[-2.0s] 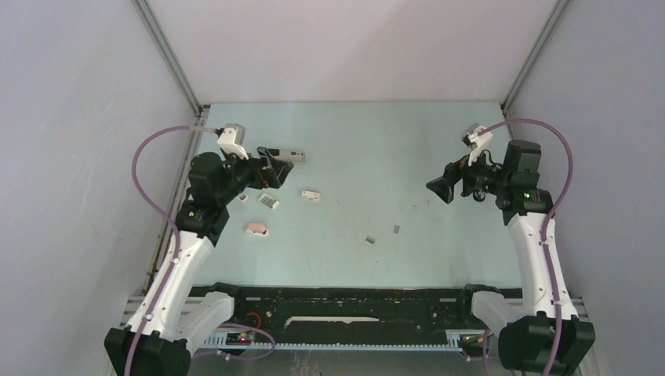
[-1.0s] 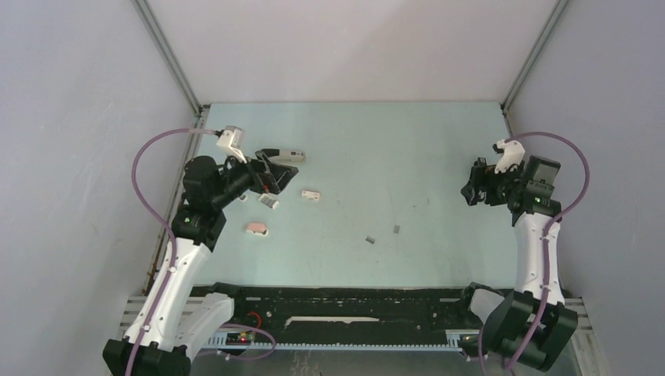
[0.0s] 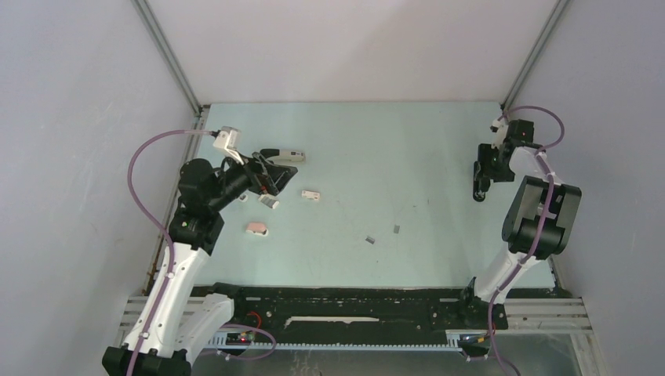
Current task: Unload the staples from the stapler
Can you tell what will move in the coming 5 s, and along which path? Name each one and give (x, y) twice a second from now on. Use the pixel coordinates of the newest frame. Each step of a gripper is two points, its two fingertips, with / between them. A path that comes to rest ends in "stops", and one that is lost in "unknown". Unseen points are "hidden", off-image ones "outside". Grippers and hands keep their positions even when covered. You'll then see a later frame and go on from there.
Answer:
black stapler: (480, 180) (480, 180) (474, 178) (443, 159) (409, 163) (391, 165) (387, 163) (387, 164) (386, 164) (380, 164) (379, 163)
robot's left gripper: (274, 162)/(295, 168) (273, 162)/(295, 167) (274, 160)/(295, 167) (289, 164)/(304, 170) (328, 184)/(340, 189) (351, 186)/(357, 182) (370, 179)/(372, 177) (373, 182)/(373, 179) (373, 181)/(373, 180) (359, 177)/(359, 176) (357, 173)/(357, 176)
robot's right gripper: (477, 179)/(495, 180) (480, 183)/(489, 184) (477, 181)/(484, 181) (455, 171)/(461, 171) (426, 174)/(430, 175) (409, 176)/(411, 177) (406, 174)/(407, 175) (404, 174)/(404, 176) (404, 174)/(404, 176) (401, 177)/(402, 177) (402, 179)/(403, 177)

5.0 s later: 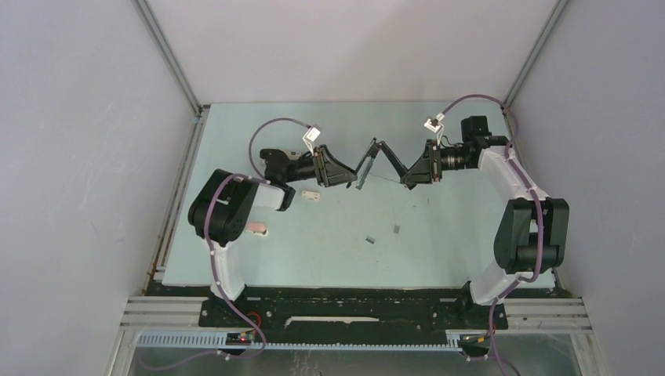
black stapler: (379, 163) (376, 166) (377, 171) (379, 170) (422, 158) (462, 155) (461, 148) (453, 152) stops
robot's left gripper: (357, 173)/(357, 176) (353, 174)/(353, 180) (348, 183)/(348, 183) (347, 178)/(349, 180) (300, 145)/(322, 158) (284, 158)/(308, 170) (281, 160)/(305, 173) stops
robot's right gripper: (402, 179)/(403, 177) (399, 185)/(400, 181) (396, 183)/(398, 177) (391, 184)/(394, 179) (430, 170)/(434, 167) (473, 170)/(480, 168) (470, 156)/(477, 154) (458, 158)/(465, 156) (454, 156)/(474, 150) (443, 151)/(463, 143) (419, 172)/(428, 162)

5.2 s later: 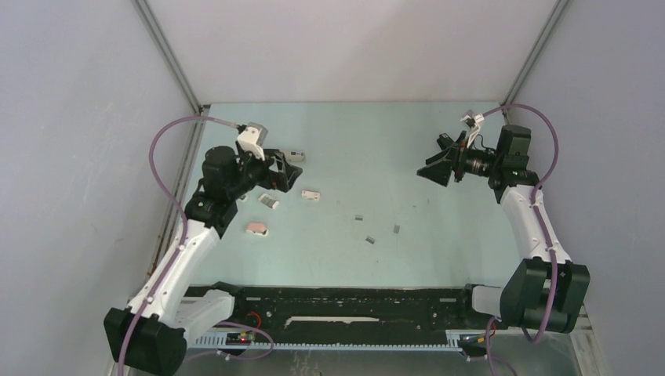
beige and black stapler: (283, 156) (283, 156) (283, 156) (283, 156) (283, 156) (283, 156) (283, 157) (283, 159) (286, 158) (294, 153) (308, 148)
robot's left gripper: (275, 160)/(300, 169) (273, 171)/(292, 157) (265, 156)/(287, 139) (271, 146)/(292, 132) (269, 153)/(287, 136) (275, 159)/(287, 140) (270, 164)/(278, 149) (273, 160)/(277, 153) (280, 159)/(285, 153) (291, 148)/(296, 144) (305, 142)/(310, 139)

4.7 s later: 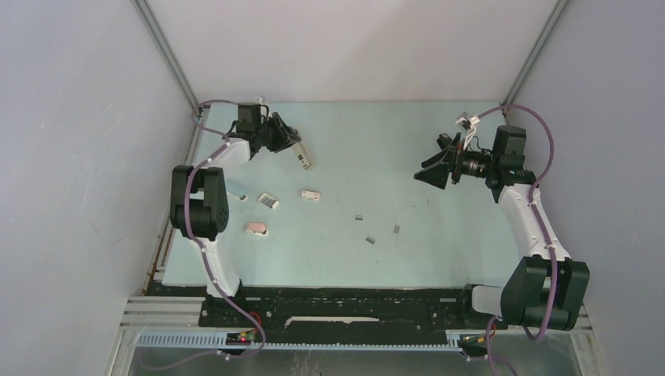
beige and black stapler: (299, 149) (316, 148) (332, 157) (340, 183) (347, 199) (358, 204) (367, 205) (368, 205) (367, 205) (367, 203) (377, 198)
robot's left gripper: (295, 143)/(300, 139) (313, 140)/(319, 138) (329, 148)/(335, 147) (338, 177)/(343, 178) (342, 195)/(346, 197) (356, 194)/(359, 196) (364, 197)/(366, 199) (365, 195)/(366, 197) (359, 187)/(365, 193) (324, 182)/(341, 192) (308, 173)/(332, 199)
robot's right gripper: (416, 174)/(423, 164) (415, 174)/(422, 164) (412, 178)/(417, 166) (398, 190)/(401, 179) (385, 199)/(386, 187) (375, 204)/(374, 195) (370, 203)/(368, 197) (368, 198)/(368, 196) (368, 199)/(367, 197) (369, 197)/(369, 196) (380, 187)/(381, 188)

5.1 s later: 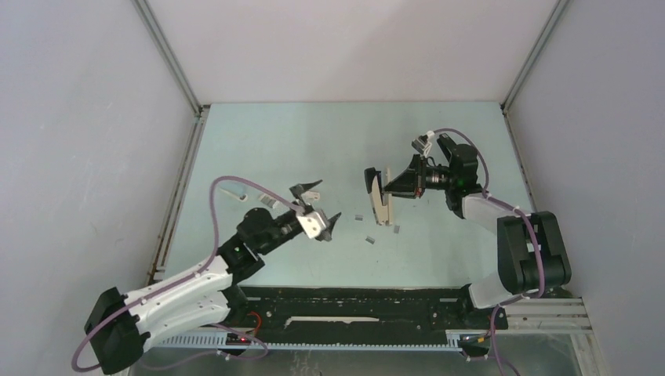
beige and black stapler: (380, 196) (371, 213) (363, 222) (361, 225) (358, 224) (353, 222) (348, 220) (349, 217) (352, 213) (355, 211) (359, 210)
robot's left gripper: (322, 181)/(340, 211) (343, 186)/(345, 214) (352, 201)/(350, 225) (354, 211)/(353, 217) (352, 209)/(352, 216) (346, 205)/(348, 213) (344, 211)/(347, 220) (347, 212)/(351, 220) (355, 211)/(359, 219) (358, 218)/(361, 225) (358, 217)/(361, 225)
robot's right gripper: (382, 189)/(382, 191) (372, 208)/(372, 212) (362, 214)/(363, 220) (360, 217)/(361, 224) (359, 212)/(363, 230) (372, 198)/(373, 216) (397, 189)/(397, 187) (397, 226)/(393, 195) (376, 227)/(369, 197) (365, 226)/(358, 206) (363, 222)/(359, 212)

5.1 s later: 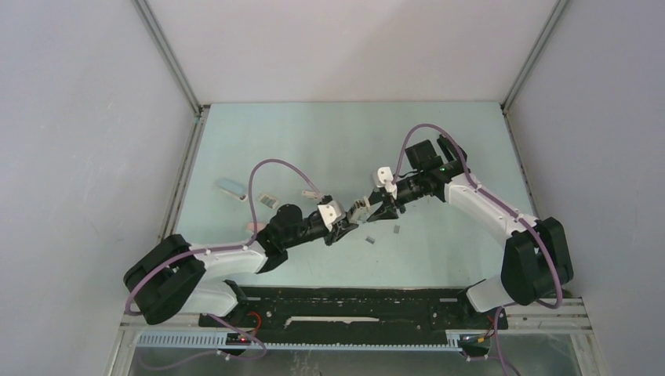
beige and black stapler: (359, 210) (363, 202) (365, 198) (361, 194) (329, 182) (282, 157) (264, 151) (265, 156) stops
robot's left gripper: (354, 215)/(357, 223) (350, 206)/(353, 213) (361, 207)/(364, 214) (364, 207)/(367, 214) (338, 198)/(342, 203) (280, 166)/(287, 165) (266, 166)/(273, 163) (267, 167)/(273, 163) (264, 168)/(277, 158) (254, 156)/(273, 142) (232, 137)/(257, 125)
robot's right gripper: (367, 218)/(364, 207) (384, 203)/(383, 192) (372, 208)/(370, 197) (367, 215)/(363, 196) (384, 206)/(382, 181) (389, 210)/(388, 186) (390, 209)/(390, 185) (391, 208)/(391, 184) (391, 208)/(391, 184) (392, 210)/(391, 185) (396, 215)/(397, 187)

